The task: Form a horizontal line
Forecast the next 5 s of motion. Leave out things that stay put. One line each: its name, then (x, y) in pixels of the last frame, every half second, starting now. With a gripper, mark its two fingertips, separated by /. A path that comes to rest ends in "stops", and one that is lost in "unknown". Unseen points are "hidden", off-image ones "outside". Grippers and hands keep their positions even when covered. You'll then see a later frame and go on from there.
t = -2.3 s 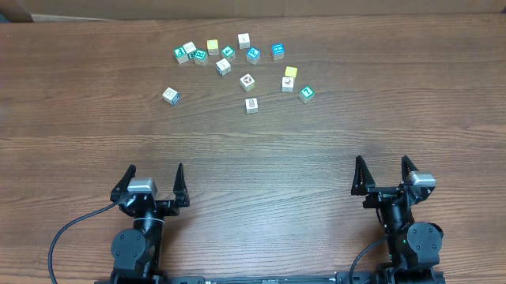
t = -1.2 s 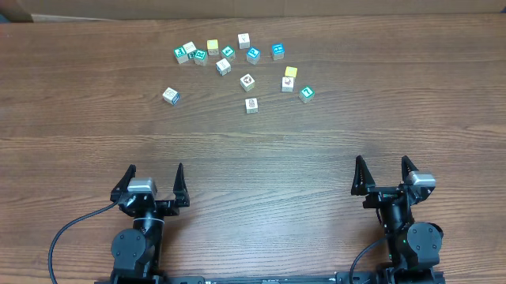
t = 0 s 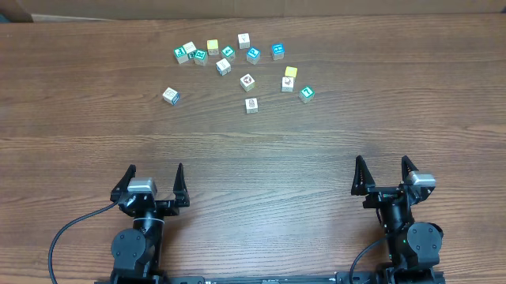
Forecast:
robot's left gripper: (135, 167)/(178, 165) (135, 167)/(178, 165) (135, 167)/(178, 165) (135, 167)/(178, 165) (135, 167)/(178, 165) (135, 167)/(178, 165) (132, 163)/(176, 162) (123, 166)/(171, 167) (119, 154)/(170, 158) (125, 127)/(177, 131) (141, 129)/(187, 130)

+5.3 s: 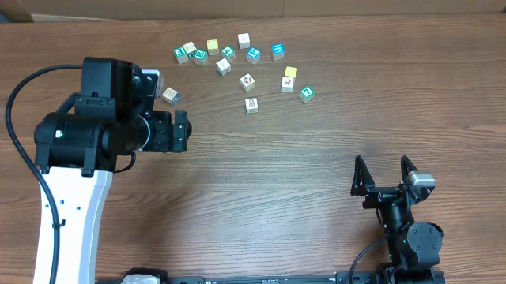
robot's left gripper: (143, 128)/(187, 129) (145, 125)/(190, 121) (148, 123)/(189, 117) (175, 123)/(175, 123) (178, 129)/(182, 128) (176, 122)/(187, 120) (175, 115)/(189, 112) (174, 107)/(192, 103) (174, 103)/(192, 99) (172, 102)/(191, 97) (176, 98)/(187, 96)

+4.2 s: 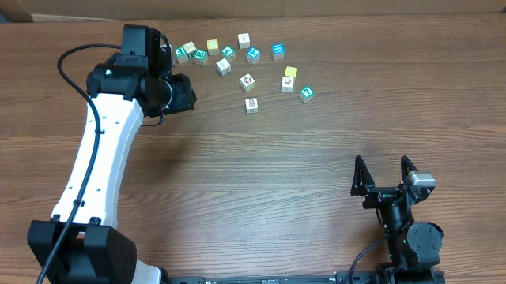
robot's left gripper: (174, 102)/(193, 98) (172, 104)/(192, 99) (180, 94)/(180, 94) (171, 94)/(197, 87) (176, 104)/(212, 96) (176, 104)/(212, 96) (176, 103)/(212, 95) (187, 89)/(197, 87) (215, 73)/(251, 70) (234, 93)/(258, 92) (243, 100)/(257, 99)

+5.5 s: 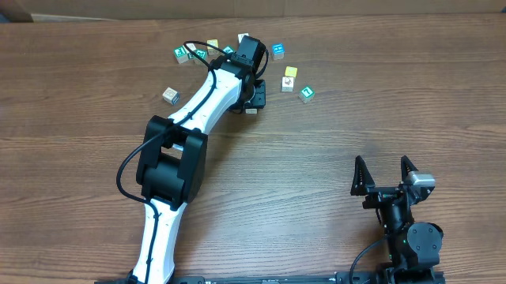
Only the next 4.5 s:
white block with pineapple picture: (251, 106) (251, 106) (249, 106) (243, 104) (234, 94) (234, 95) (234, 95) (234, 96) (234, 99) (235, 107)
robot's left gripper: (244, 102)/(259, 101) (245, 103)/(257, 103) (246, 105)/(254, 104) (237, 97)/(245, 96) (230, 94)/(238, 93) (230, 94)/(238, 94) (230, 94)/(238, 94) (230, 94)/(238, 94) (230, 96)/(237, 95) (228, 105)/(236, 104)

